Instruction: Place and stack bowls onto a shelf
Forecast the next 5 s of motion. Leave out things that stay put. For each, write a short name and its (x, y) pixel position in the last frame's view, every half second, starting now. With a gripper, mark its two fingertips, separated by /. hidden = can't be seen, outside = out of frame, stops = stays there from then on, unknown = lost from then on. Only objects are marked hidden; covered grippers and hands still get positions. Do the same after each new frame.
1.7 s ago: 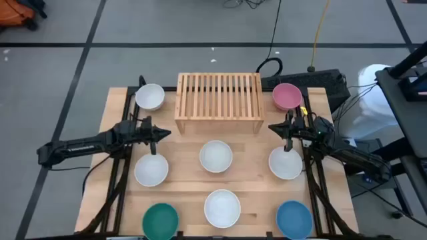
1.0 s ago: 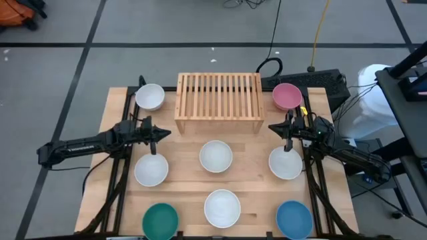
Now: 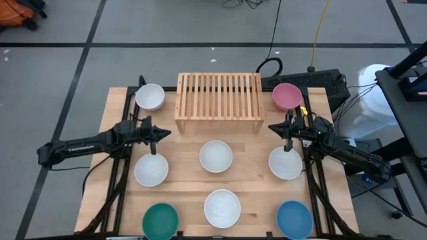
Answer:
robot's left gripper: (172, 133)/(172, 133) (172, 133)/(172, 133) (172, 133)/(172, 133) (172, 130)/(172, 130) (170, 125)/(171, 126) (170, 124)/(170, 125) (169, 123)/(169, 124) stops
robot's right gripper: (268, 128)/(268, 128) (268, 128)/(268, 128) (268, 127)/(268, 127) (282, 111)/(282, 111) (285, 101)/(285, 101) (279, 105)/(280, 104) (285, 109)/(288, 104) (289, 116)/(292, 112) (288, 110)/(290, 107) (289, 111)/(291, 107) (285, 109)/(287, 105)

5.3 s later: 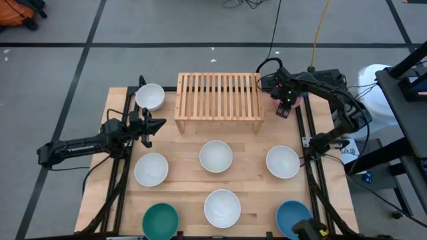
pink bowl: (287, 97) (288, 96) (289, 81) (290, 65) (263, 74) (247, 84) (245, 88) stops
robot's right gripper: (282, 108)/(284, 105) (281, 106)/(282, 106) (289, 98)/(289, 98) (286, 79)/(286, 79) (258, 90)/(258, 90) (247, 102)/(247, 102) (249, 106)/(249, 106) (249, 106)/(248, 105) (246, 101)/(245, 96) (253, 91)/(253, 85) (259, 84)/(260, 77)

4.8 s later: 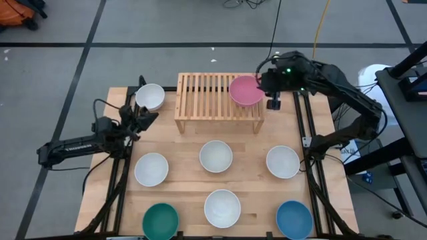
robot's left gripper: (160, 115)/(160, 115) (151, 117)/(151, 117) (150, 126)/(151, 129) (144, 139)/(145, 143) (147, 150)/(148, 154) (147, 157)/(148, 160) (152, 159)/(153, 162) (147, 153)/(148, 156) (146, 154)/(147, 158) (146, 154)/(147, 158) (149, 157)/(149, 157)
robot's right gripper: (256, 87)/(257, 80) (262, 83)/(263, 76) (260, 79)/(261, 73) stops

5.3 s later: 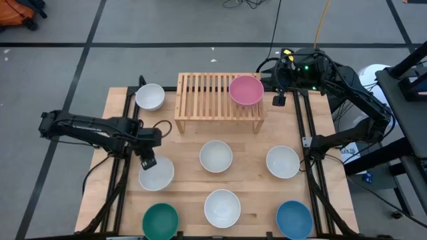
white bowl: (156, 173) (157, 147) (179, 110) (191, 86) (195, 91) (196, 91) stops
robot's left gripper: (152, 161)/(152, 161) (150, 132)/(150, 133) (171, 94)/(171, 94) (182, 75)/(182, 75) (188, 80)/(188, 81) (189, 80)/(190, 81) (191, 78)/(192, 80) (177, 62)/(179, 64) (153, 60)/(154, 63) (136, 69)/(137, 72) (135, 70)/(136, 73)
robot's right gripper: (260, 79)/(261, 72) (260, 79)/(261, 72) (260, 79)/(261, 72) (260, 79)/(261, 72) (260, 80)/(261, 73) (260, 80)/(262, 73) (261, 80)/(262, 73) (274, 81)/(276, 74) (287, 108)/(288, 102) (285, 129)/(286, 124) (289, 148)/(290, 143)

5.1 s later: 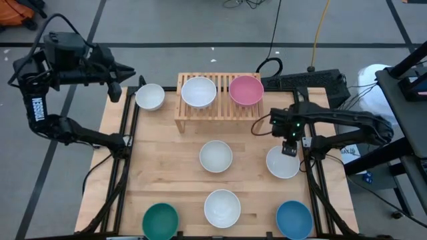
white bowl: (283, 162) (283, 161) (283, 160) (283, 160) (283, 160) (276, 157) (267, 140) (245, 116) (240, 92) (247, 84) (253, 89)
robot's left gripper: (135, 70)/(136, 73) (135, 70)/(136, 73) (135, 70)/(136, 73) (135, 70)/(136, 73) (135, 70)/(136, 73) (135, 70)/(137, 73) (140, 71)/(141, 75) (156, 77)/(157, 80) (160, 79)/(161, 82) stops
robot's right gripper: (287, 149)/(287, 145) (285, 152)/(286, 148) (283, 147)/(283, 143) (281, 146)/(281, 142) (280, 149)/(280, 146) (276, 147)/(276, 147) (271, 123)/(271, 123) (247, 99)/(247, 99) (242, 73)/(242, 73) (258, 64)/(258, 64) (256, 73)/(256, 73)

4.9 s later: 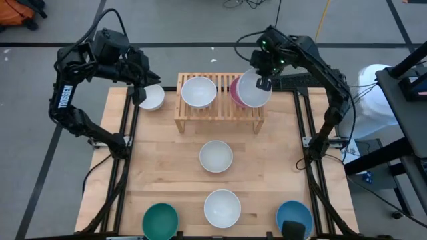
white bowl: (254, 89) (250, 90) (249, 90) (246, 88) (246, 83) stops
robot's right gripper: (256, 73)/(256, 73) (250, 76)/(250, 76) (250, 77)/(250, 77) (246, 77)/(247, 74) (244, 65)/(245, 59) (243, 63)/(243, 63) (245, 62)/(245, 62) (246, 60)/(246, 60) (261, 58)/(261, 58) (271, 67)/(271, 67) (272, 66)/(272, 66)

